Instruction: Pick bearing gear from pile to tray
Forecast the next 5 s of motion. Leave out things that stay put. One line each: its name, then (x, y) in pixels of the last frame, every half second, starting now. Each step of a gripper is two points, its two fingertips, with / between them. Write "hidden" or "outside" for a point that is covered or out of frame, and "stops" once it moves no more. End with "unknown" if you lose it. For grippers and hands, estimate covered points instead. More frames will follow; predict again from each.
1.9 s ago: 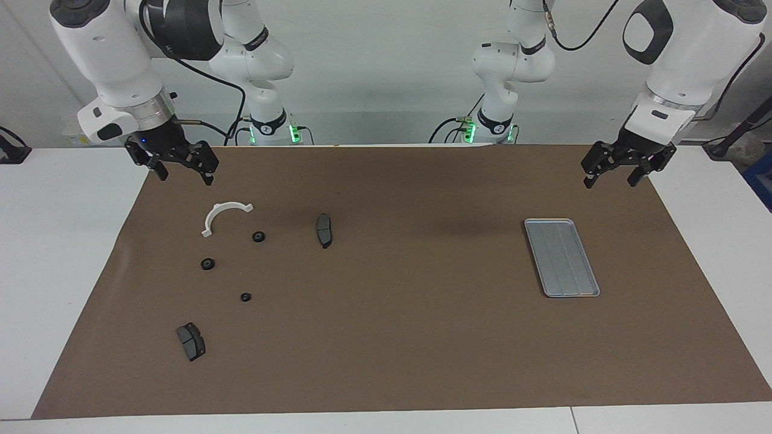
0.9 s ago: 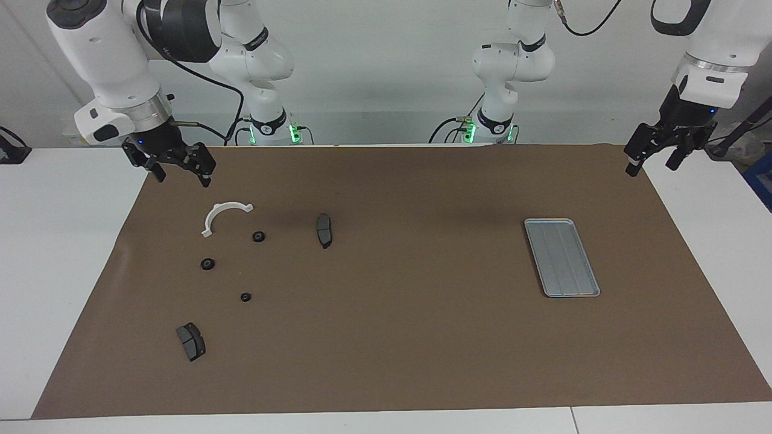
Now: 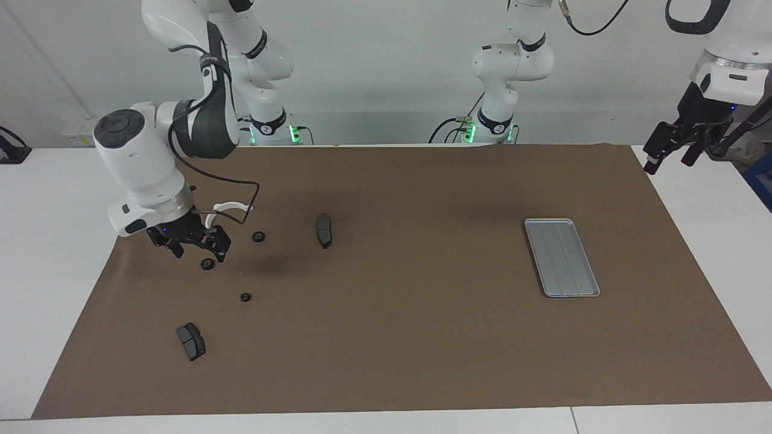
small black bearing gear: (246, 297) (246, 297) (246, 297) (246, 297) (247, 297) (312, 283) (378, 257) (398, 254) (419, 249) stops
robot's left gripper: (653, 170)/(687, 162) (658, 166)/(693, 158) (651, 171)/(687, 164) (613, 175)/(653, 171) (601, 172)/(641, 170) (607, 135)/(647, 134) (609, 107)/(649, 107) (609, 98)/(649, 98) (596, 121)/(635, 120) (579, 125)/(622, 125) (570, 163)/(610, 161)
robot's right gripper: (182, 256)/(221, 260) (207, 284)/(242, 287) (227, 298)/(256, 299) (235, 299)/(255, 300) (241, 300)/(250, 300) (303, 286)/(311, 287) (376, 257)/(384, 258) (406, 252)/(414, 254) (422, 250)/(430, 251) (419, 249)/(428, 251) (406, 249)/(433, 256)

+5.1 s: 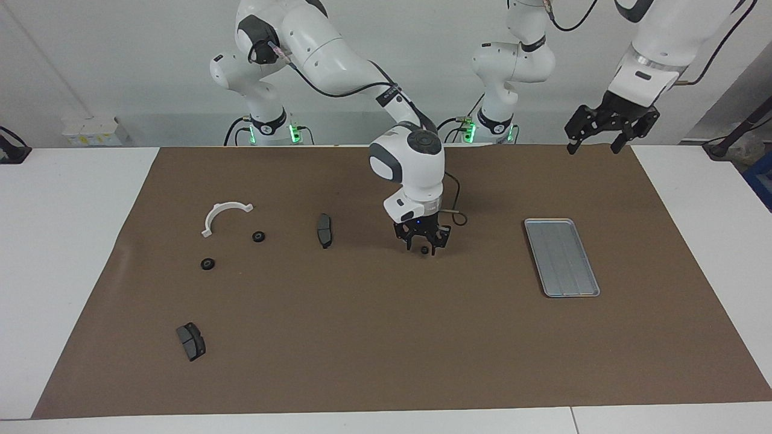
small black bearing gear: (425, 250) (425, 250) (425, 250) (425, 250) (425, 250) (425, 250) (425, 250) (425, 251) (445, 257) (557, 251) (559, 255)
black bearing gear: (258, 236) (258, 236) (258, 236) (258, 236) (258, 236) (258, 236) (258, 236) (258, 239) (257, 242) (331, 244) (353, 245)
robot's left gripper: (566, 177)/(604, 175) (492, 224)/(528, 221) (401, 255)/(432, 252) (413, 250)/(442, 250) (414, 248)/(436, 249) (411, 250)/(430, 250) (415, 250)/(426, 250) (425, 253)/(433, 254) (507, 255)/(515, 256) (556, 251)/(564, 253) (548, 252)/(576, 259)
robot's right gripper: (400, 250)/(431, 258) (345, 251)/(378, 260) (285, 245)/(319, 249) (248, 245)/(282, 246) (246, 243)/(278, 243) (247, 235)/(278, 235) (252, 235)/(273, 235) (252, 240)/(264, 240) (273, 245)/(285, 245) (338, 243)/(350, 245) (398, 247)/(409, 250)

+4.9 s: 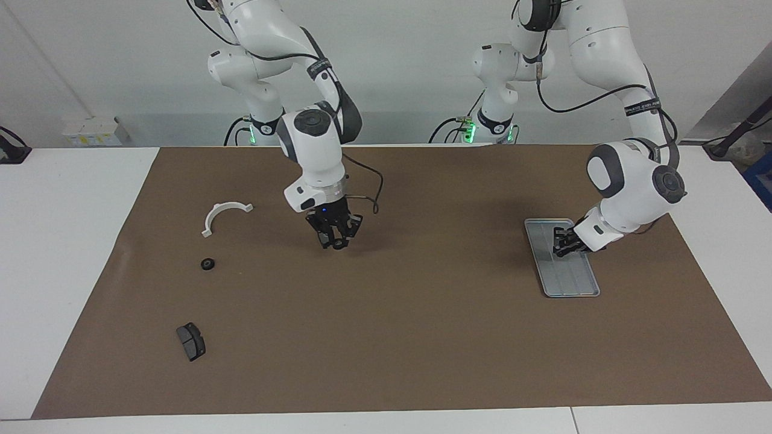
small black bearing gear: (558, 252) (560, 270) stops
black bearing gear: (339, 244) (411, 252) (410, 255) (410, 256) (410, 256) (410, 256) (418, 262) (493, 263) (524, 257) (562, 256) (562, 256)
black bearing gear: (207, 264) (207, 264) (207, 264) (207, 264) (207, 264) (207, 264) (207, 264) (208, 264) (217, 266) (316, 257) (378, 261)
robot's left gripper: (549, 251)/(574, 257) (516, 256)/(546, 261) (471, 259)/(500, 259) (409, 262)/(434, 259) (396, 260)/(419, 257) (401, 261)/(416, 259) (413, 267)/(425, 265) (493, 267)/(505, 266) (545, 258)/(557, 259) (561, 251)/(576, 255) (550, 253)/(583, 260)
robot's right gripper: (390, 245)/(401, 248) (407, 252)/(418, 255) (385, 253)/(415, 261) (299, 255)/(333, 261) (225, 259)/(260, 259) (188, 268)/(224, 266) (189, 269)/(223, 267) (204, 271)/(215, 270) (236, 269)/(248, 268) (308, 261)/(318, 263) (373, 264)/(382, 268)

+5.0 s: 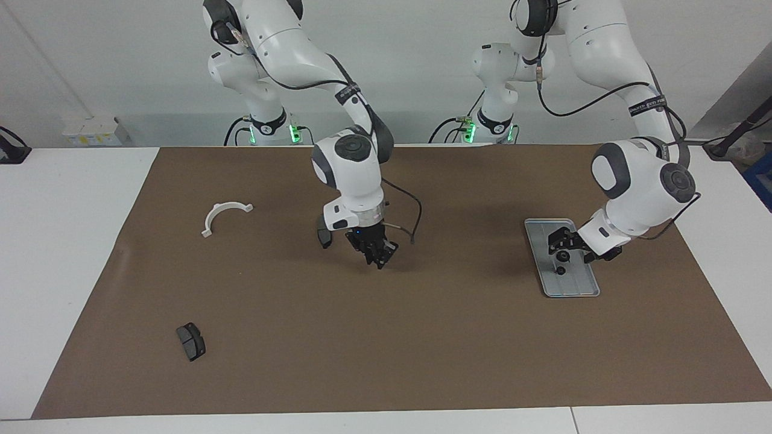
black bearing gear: (376, 260) (407, 263) (407, 263) (407, 263) (407, 263) (407, 263) (407, 263) (408, 263) (459, 271) (560, 254) (550, 250)
robot's left gripper: (552, 252)/(585, 260) (480, 258)/(513, 258) (440, 270)/(466, 263) (403, 272)/(425, 265) (394, 267)/(415, 261) (398, 266)/(415, 262) (401, 266)/(412, 263) (415, 273)/(427, 269) (520, 270)/(532, 268) (558, 254)/(570, 256) (539, 247)/(554, 250)
robot's right gripper: (371, 263)/(380, 267) (401, 264)/(410, 269) (369, 264)/(396, 279) (297, 260)/(329, 268) (246, 250)/(283, 253) (211, 222)/(251, 227) (184, 186)/(226, 191) (186, 168)/(228, 173) stops

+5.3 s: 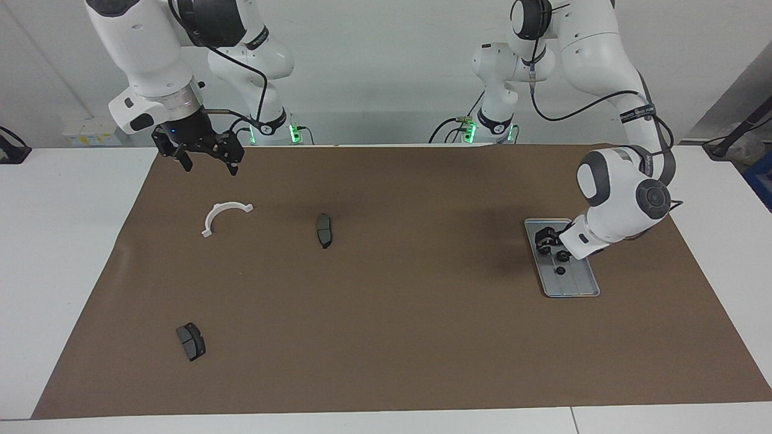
robot's left gripper: (540, 247)/(568, 254) (549, 249)/(583, 256) (555, 250)/(589, 257) (574, 251)/(608, 257) (623, 225)/(662, 229) (631, 226)/(675, 225) (679, 206)/(720, 200) (674, 177)/(721, 171) stops

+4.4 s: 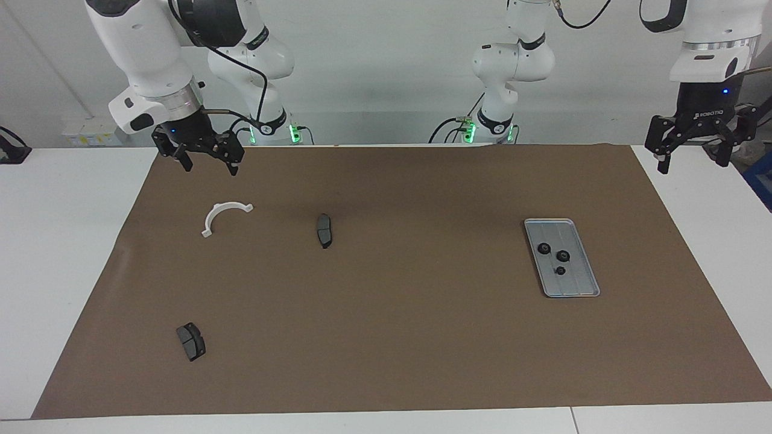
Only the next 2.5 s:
robot's left gripper: (668, 170)/(722, 163) (670, 173)/(723, 165) (667, 173)/(720, 166) (656, 171)/(708, 165) (637, 168)/(685, 166) (611, 166)/(654, 166)

